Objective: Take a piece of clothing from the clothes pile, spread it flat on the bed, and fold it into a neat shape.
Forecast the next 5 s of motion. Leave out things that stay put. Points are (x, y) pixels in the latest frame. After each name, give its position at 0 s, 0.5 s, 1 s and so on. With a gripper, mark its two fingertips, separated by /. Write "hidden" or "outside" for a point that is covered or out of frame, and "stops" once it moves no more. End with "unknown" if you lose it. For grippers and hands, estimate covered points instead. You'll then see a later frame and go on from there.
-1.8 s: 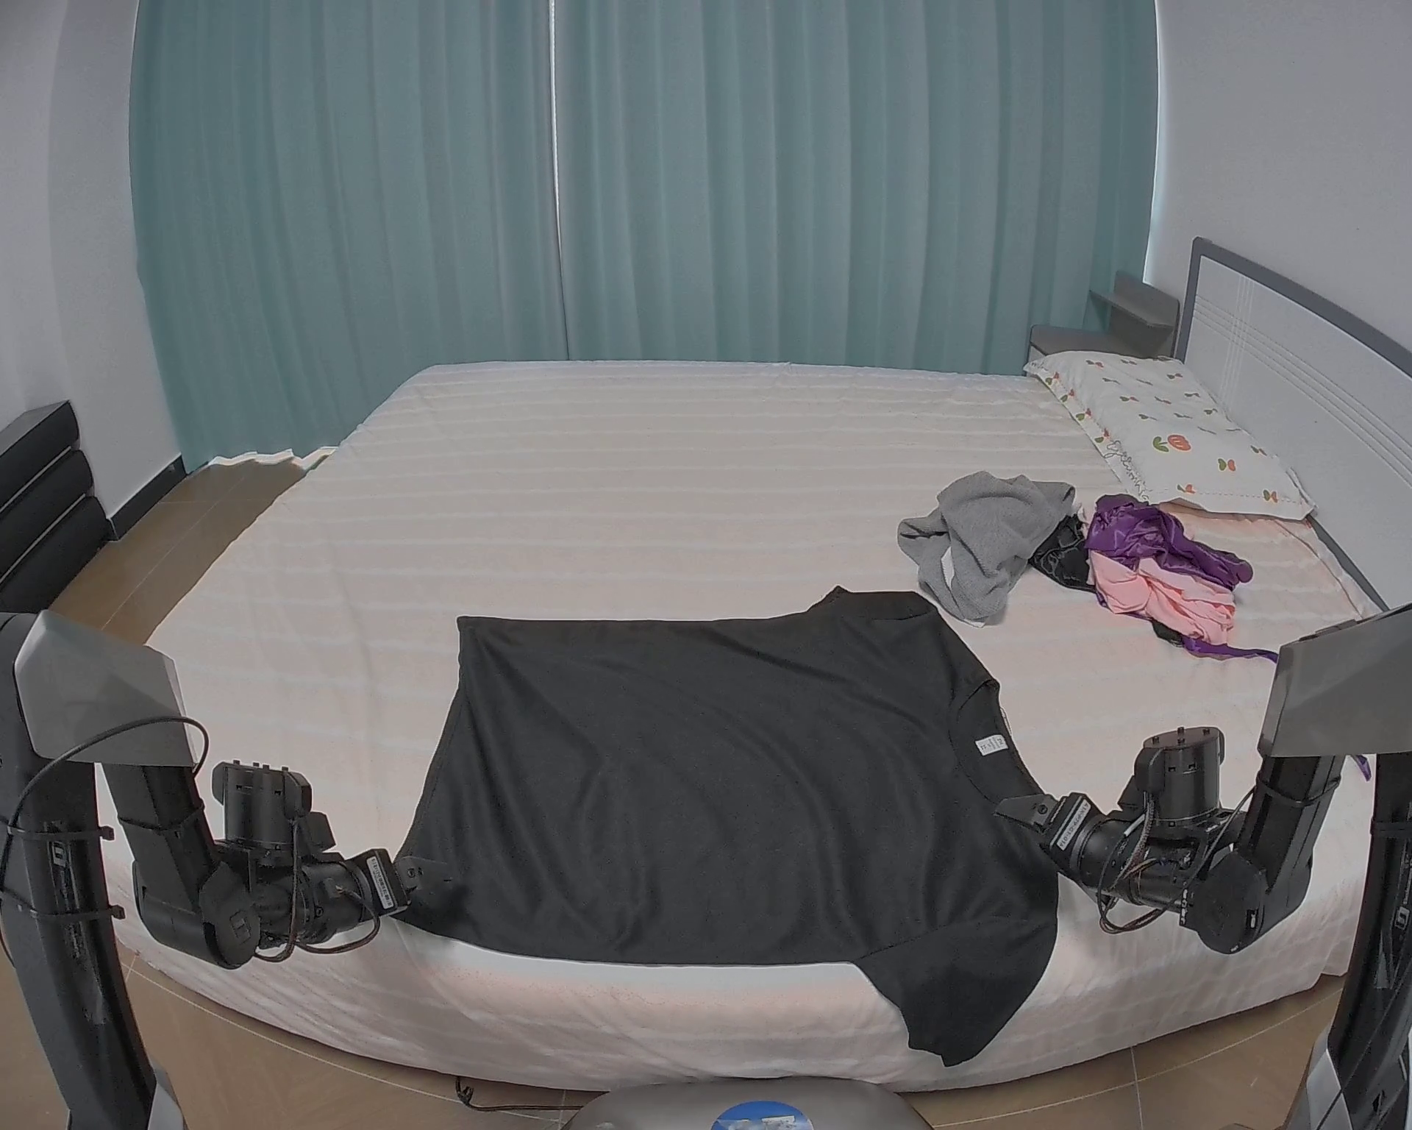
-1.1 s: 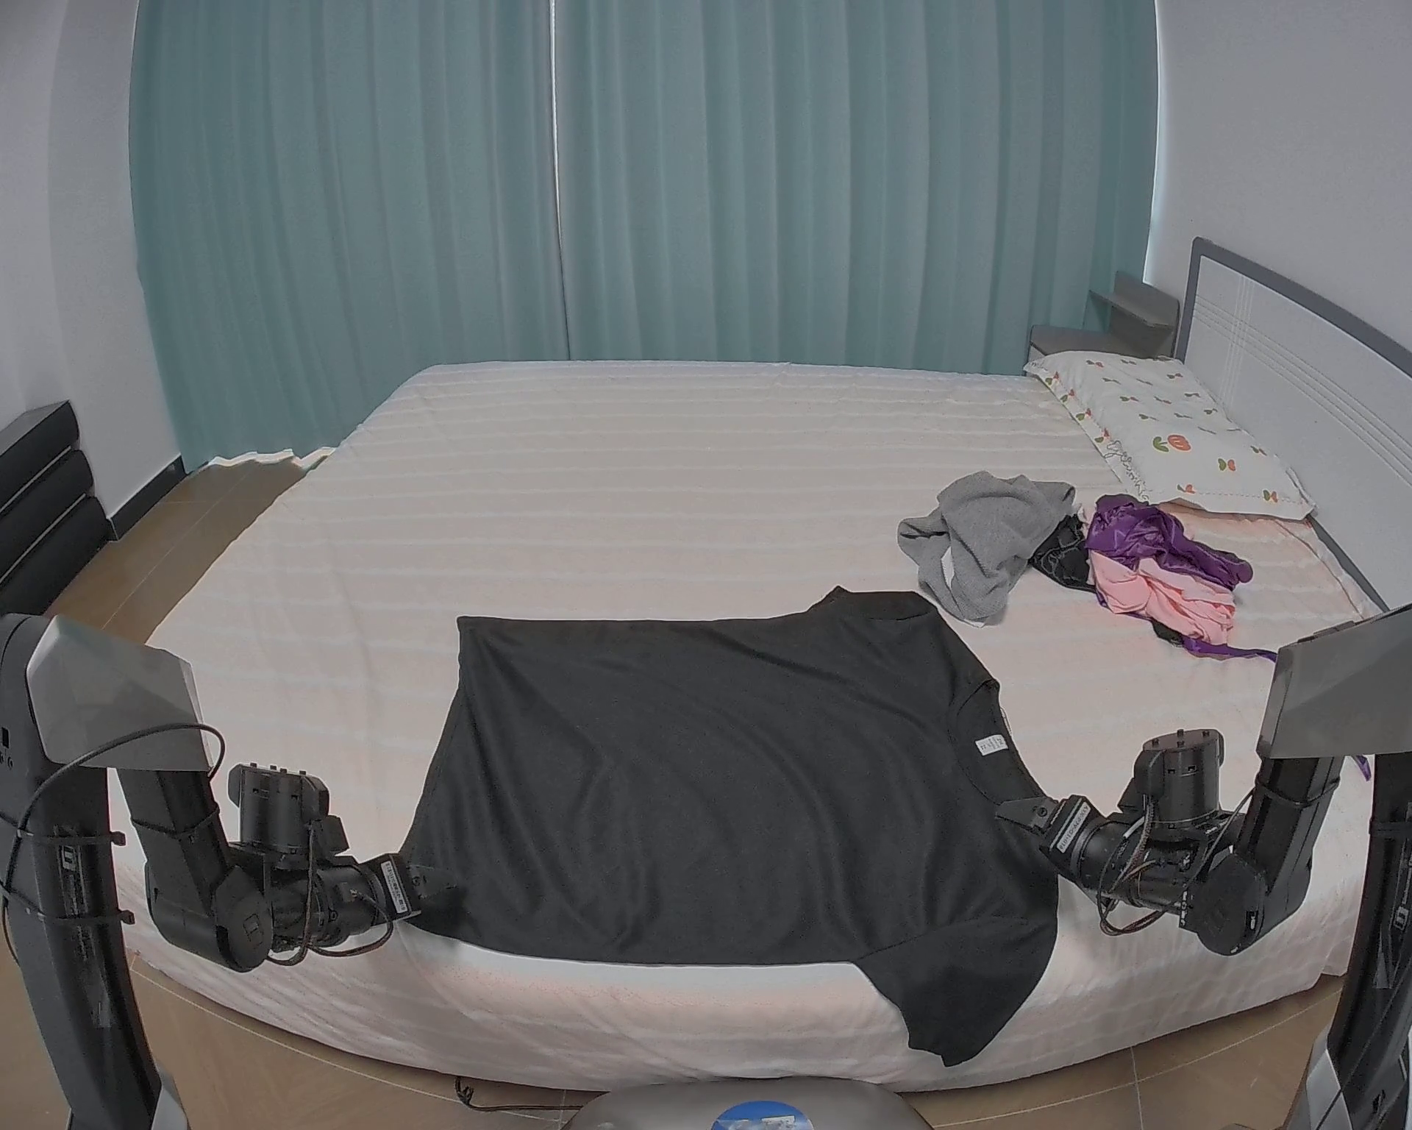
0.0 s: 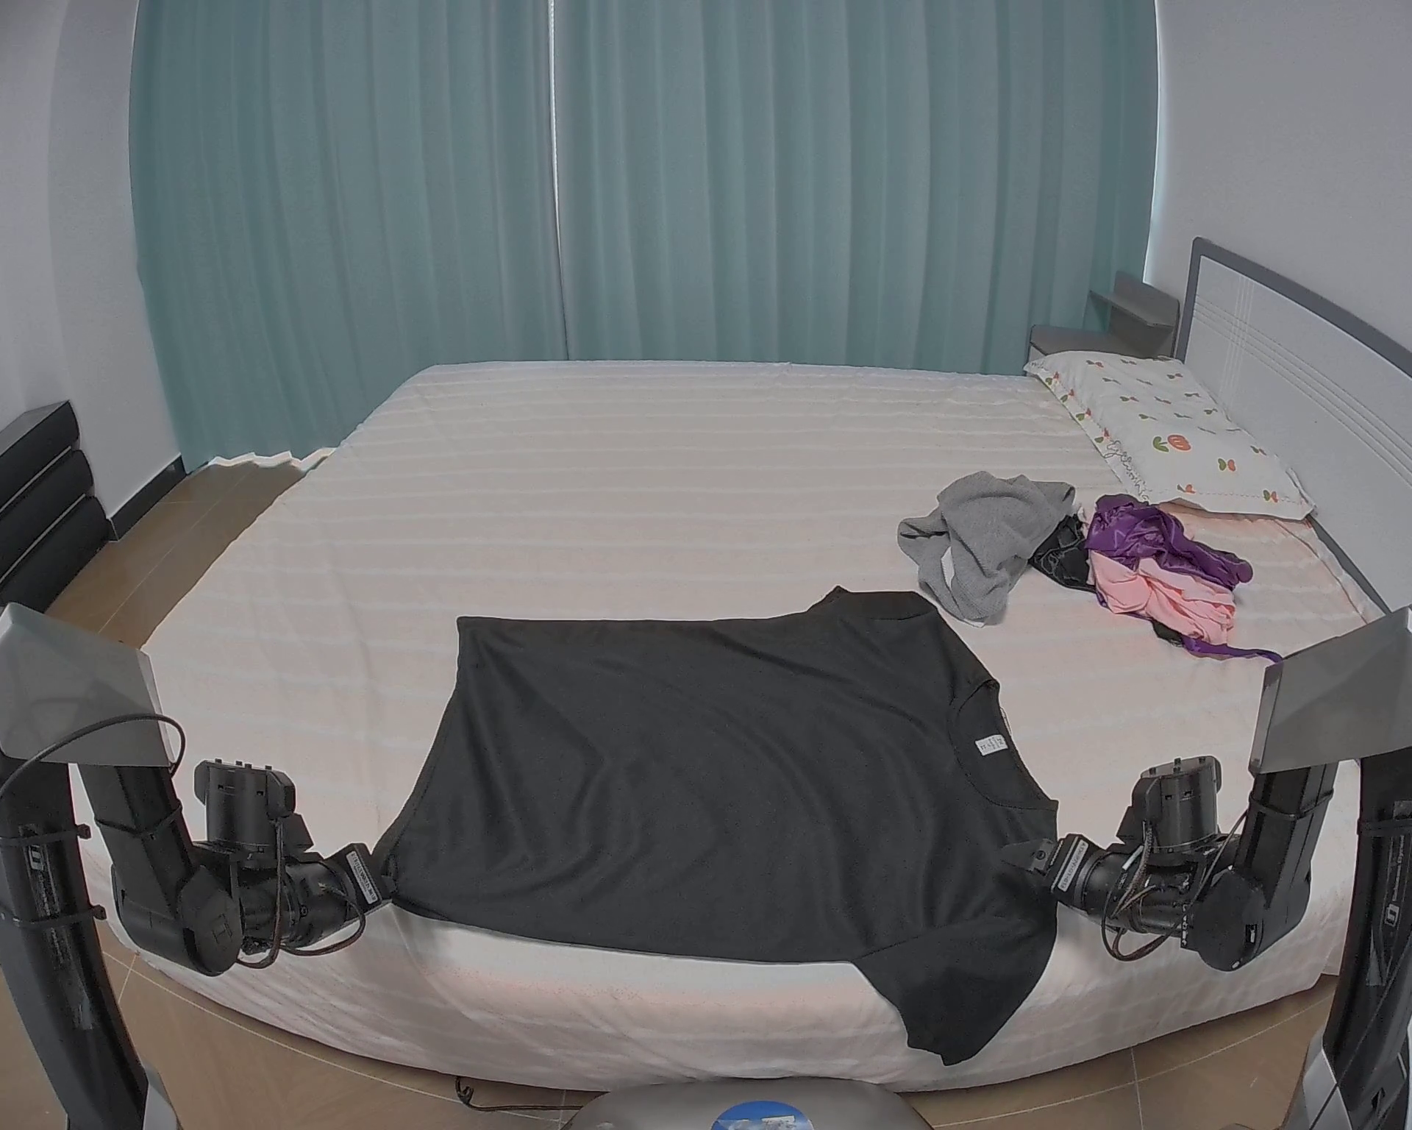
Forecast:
robot's left gripper: (387, 888)/(391, 886) (387, 886)/(391, 883) (387, 885)/(391, 883) (387, 885)/(391, 882) (388, 888)/(392, 885) (388, 889)/(392, 887) (388, 890)/(392, 888) (387, 890)/(391, 888) (378, 890)/(383, 888) (369, 907)/(374, 905) (367, 940)/(372, 940)
robot's right gripper: (1006, 855)/(1071, 895) (1005, 875)/(1051, 898) (1044, 826)/(1047, 829) (1036, 780)/(1039, 782) (992, 770)/(1058, 803) (988, 864)/(1051, 881) (963, 905)/(1029, 917) (996, 902)/(1001, 903) (1037, 934)/(1041, 934) (1047, 961)/(1051, 962) (1059, 997)/(1063, 997)

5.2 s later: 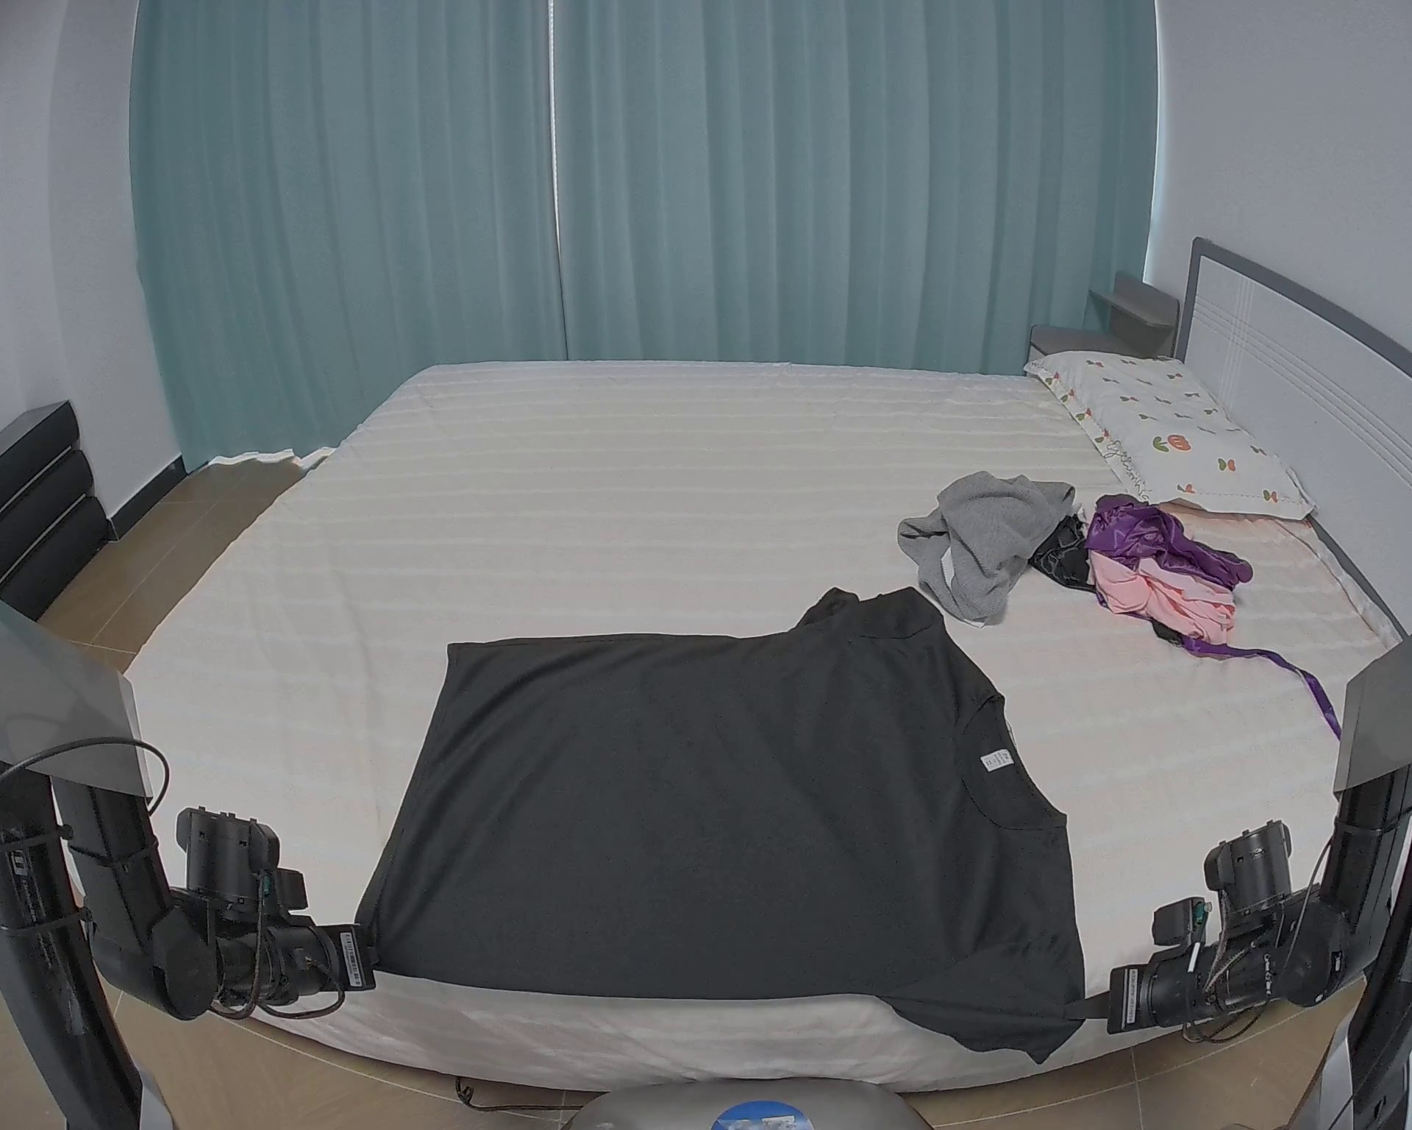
black T-shirt: (744, 821) (748, 859) (748, 883) (751, 861) (755, 839) (757, 825) (755, 822) (752, 821) stops
robot's left gripper: (366, 955)/(372, 955) (355, 990)/(361, 991) (341, 1020)/(347, 1021) (337, 1017)/(343, 1019) (333, 913)/(338, 913) (336, 888)/(342, 887) (356, 873)/(361, 872) (361, 866)/(366, 865) (384, 854)/(388, 852) (392, 854)/(405, 847) (366, 867)/(434, 815)
robot's right gripper: (1069, 1013)/(1073, 1012) (1108, 1029)/(1112, 1028) (1119, 1043)/(1123, 1042) (1132, 1029)/(1136, 1028) (1130, 945)/(1134, 945) (1115, 898)/(1119, 897) (1102, 843)/(1106, 843) (1094, 838)/(1097, 838) (1070, 823)/(1074, 823) (1031, 823)/(1051, 826) (984, 807)/(1051, 845)

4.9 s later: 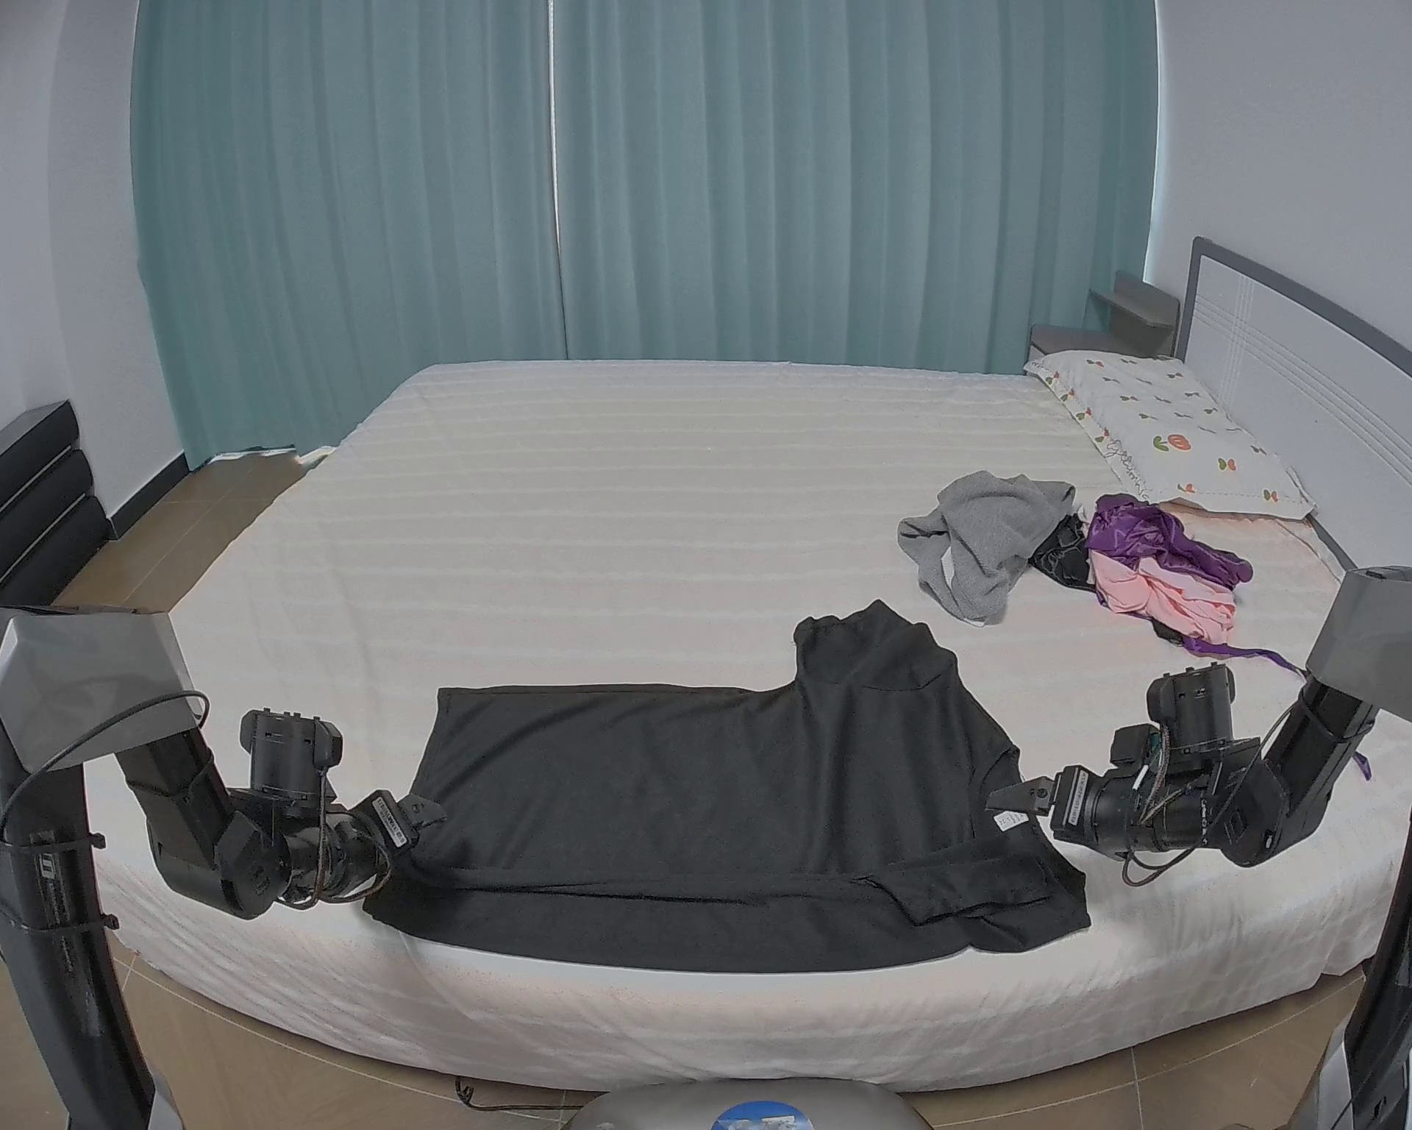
black T-shirt: (744, 821) (744, 821) (744, 823) (744, 837) (744, 850) stops
robot's left gripper: (368, 865)/(438, 816) (370, 876)/(425, 809) (371, 862)/(419, 787) (371, 850)/(417, 773) (407, 921)/(475, 861) (409, 893)/(483, 841) (381, 826)/(434, 755) (376, 831)/(439, 780) (387, 866)/(464, 841) (407, 864)/(418, 861) (398, 848)/(402, 846)
robot's right gripper: (992, 804)/(1057, 835) (947, 841)/(1017, 892) (978, 801)/(1030, 864) (993, 784)/(1037, 854) (985, 801)/(1032, 867) (980, 813)/(1030, 876) stops

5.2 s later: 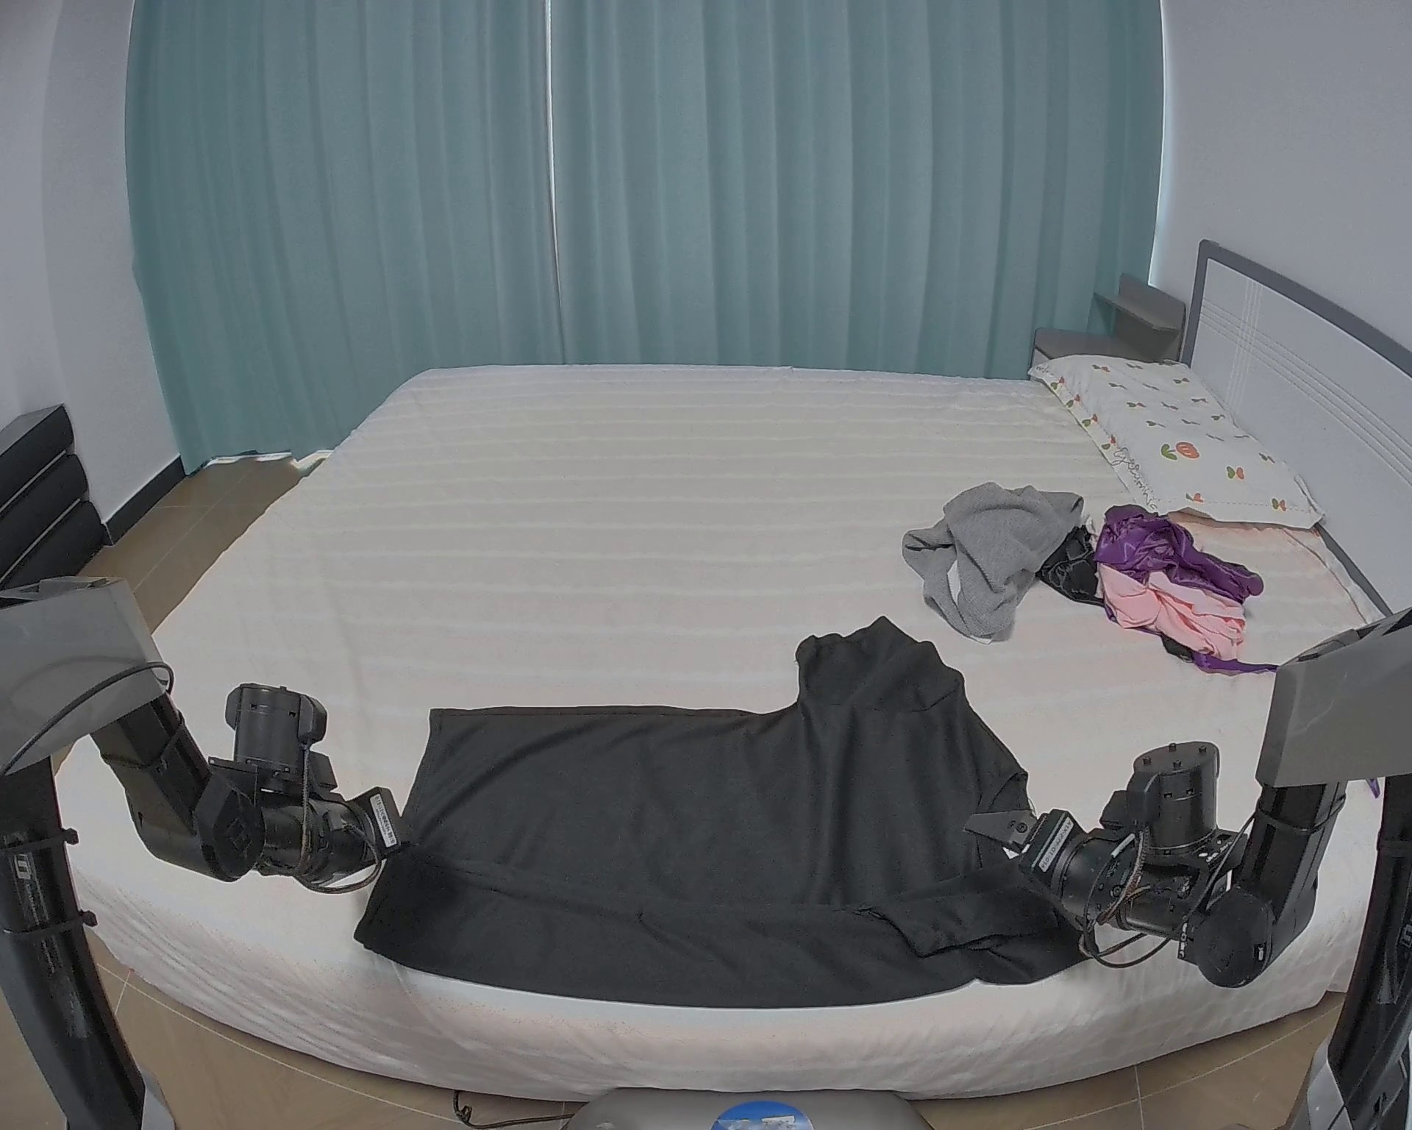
robot's left gripper: (396, 848)/(413, 840) (395, 849)/(469, 812) (409, 850)/(444, 833) (415, 856)/(420, 854) (401, 851)/(406, 848) (390, 843)/(394, 840) (390, 846)/(394, 843) (390, 846)/(395, 843) (386, 845)/(390, 842) (368, 848)/(373, 845) (361, 863)/(366, 860)
robot's right gripper: (972, 825)/(1026, 882) (959, 848)/(1016, 902) (963, 845)/(1019, 897) (967, 841)/(1023, 893) (960, 851)/(1027, 885) (970, 832)/(1032, 857) (975, 838)/(1034, 861) (997, 859)/(1014, 865) (1023, 851)/(1026, 852) (1058, 849)/(1061, 851) (1102, 835)/(1105, 837)

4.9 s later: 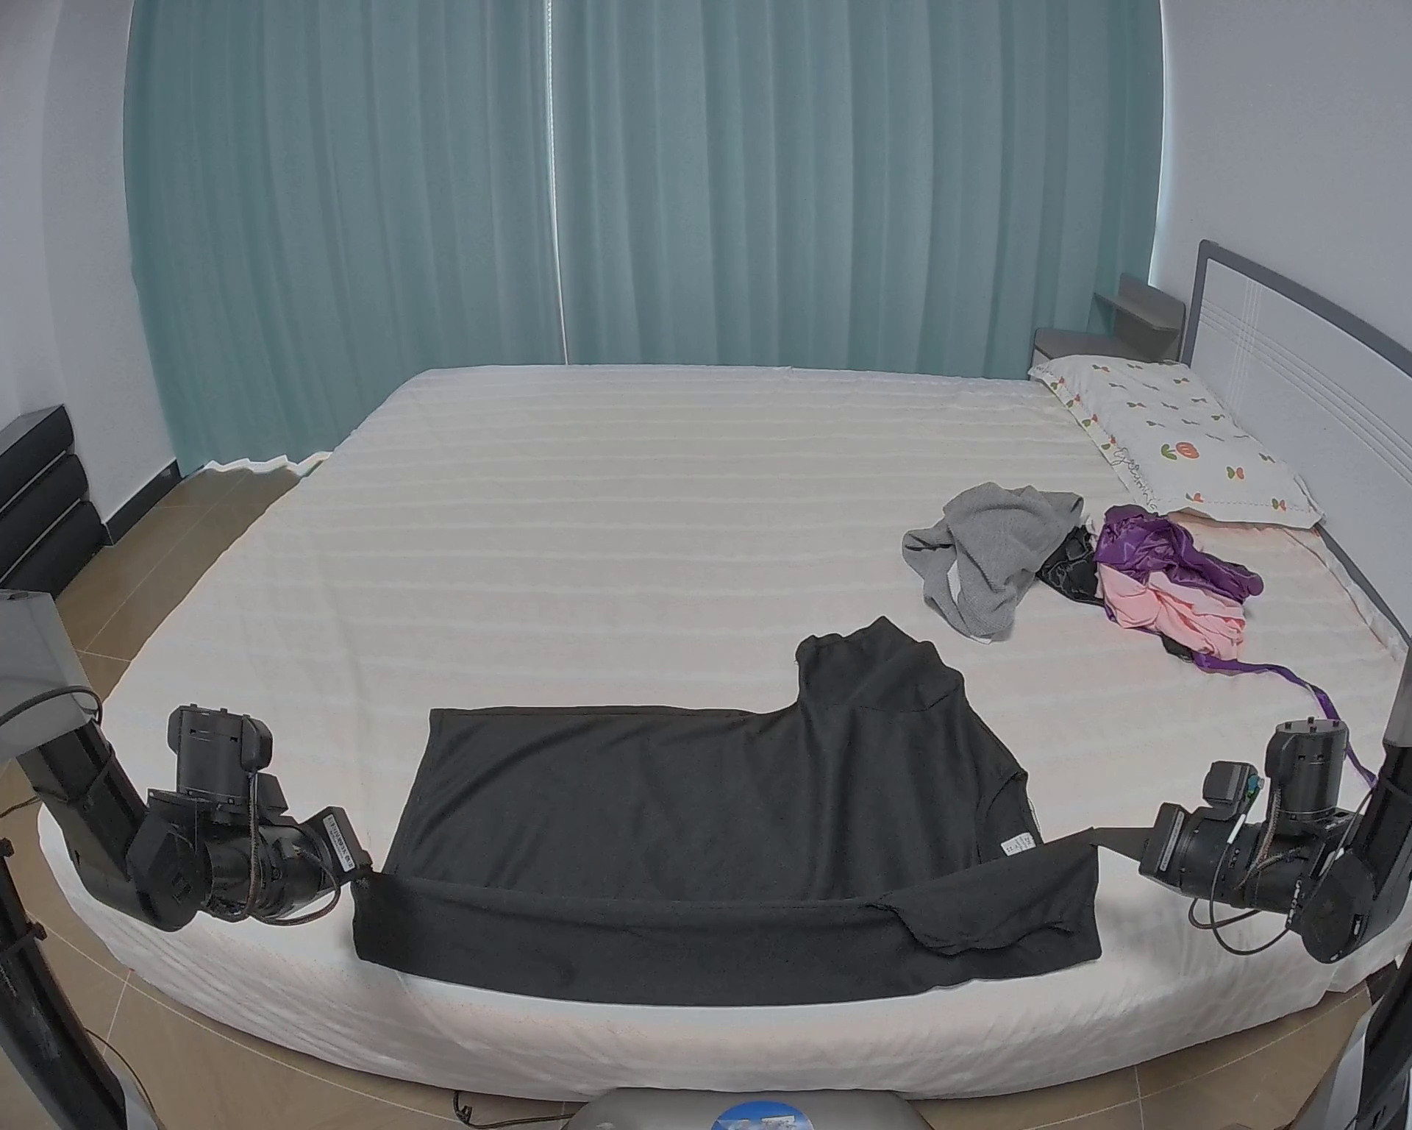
black T-shirt: (746, 850) (746, 850) (746, 850) (746, 850) (745, 847) (744, 845) (741, 845) (741, 845) (741, 825) stops
robot's left gripper: (362, 864)/(367, 861) (351, 872)/(356, 870) (339, 884)/(344, 882) (344, 874)/(349, 872) (369, 852)/(374, 850) (388, 851)/(393, 849) (360, 875)/(430, 832) (364, 872)/(422, 813) (360, 867)/(415, 804) stops
robot's right gripper: (1095, 837)/(1098, 839) (1113, 862)/(1116, 864) (1123, 870)/(1125, 871) (1110, 861)/(1113, 862) (1078, 814)/(1081, 816) (1055, 813)/(1058, 815) (1019, 803)/(1075, 838) (992, 826)/(1047, 891) (972, 832)/(1025, 895) (939, 836)/(995, 898) (918, 826)/(976, 886)

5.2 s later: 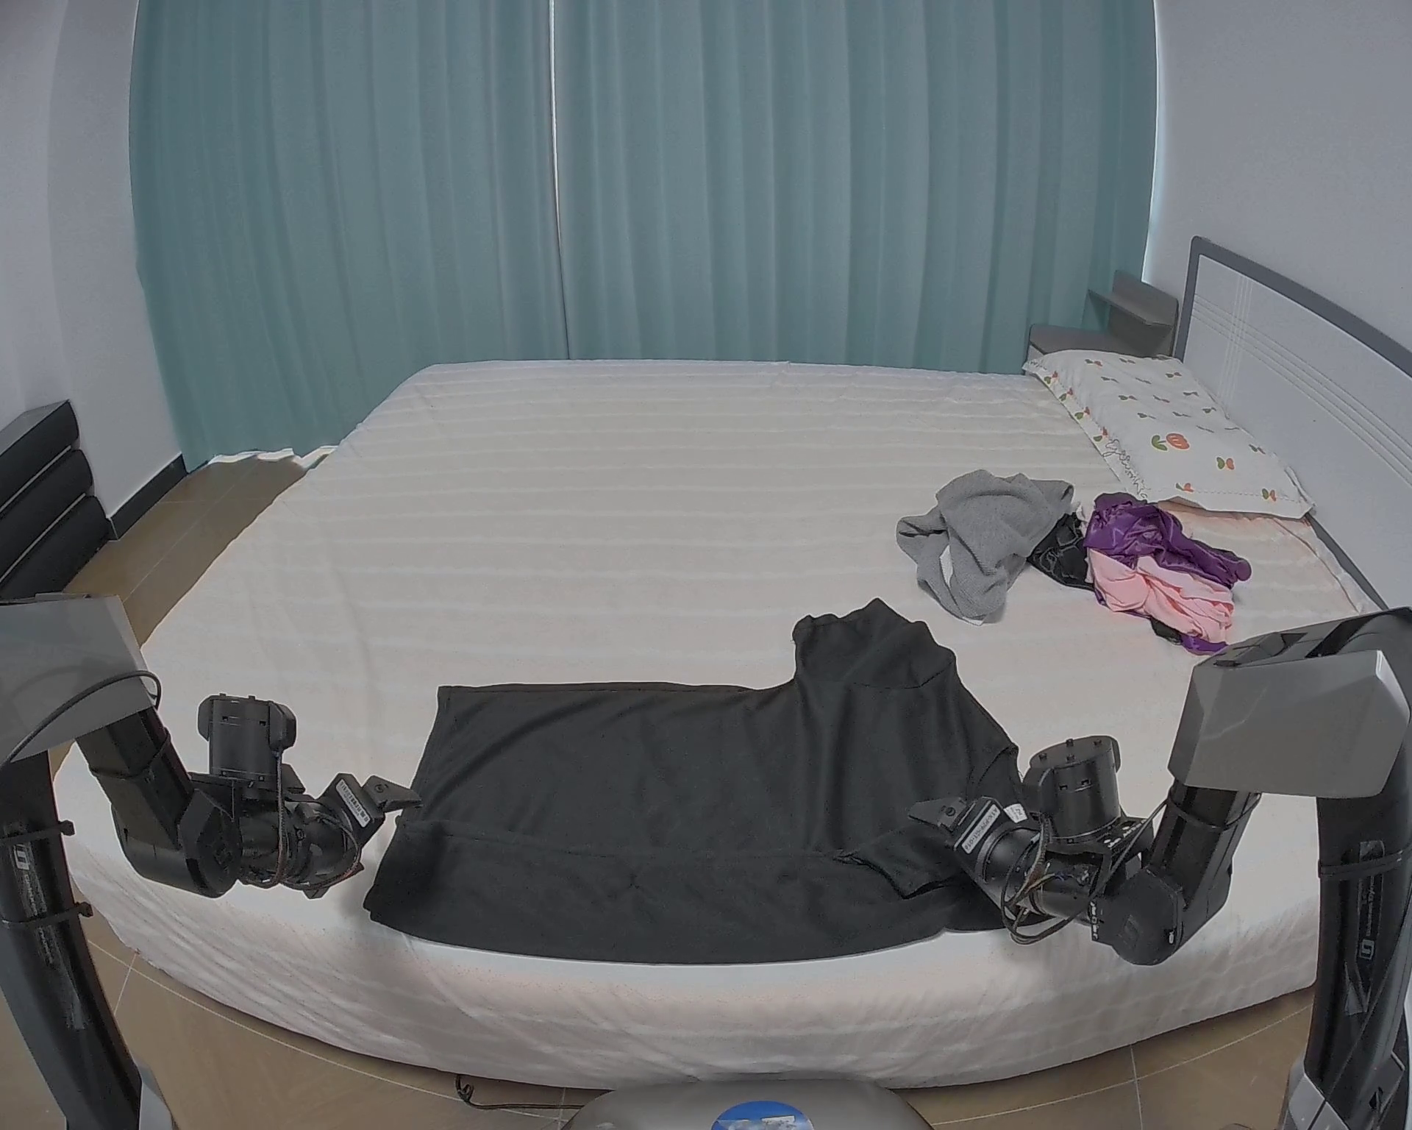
robot's right gripper: (917, 813)/(974, 875) (953, 844)/(956, 848) (965, 854)/(972, 860) (966, 788)/(1026, 849) (976, 831)/(1039, 885) (1002, 861)/(1069, 906) (1000, 787)/(1063, 841) (976, 798)/(1032, 858) (975, 798)/(1029, 862) (992, 750)/(1040, 818) (965, 787)/(1022, 844)

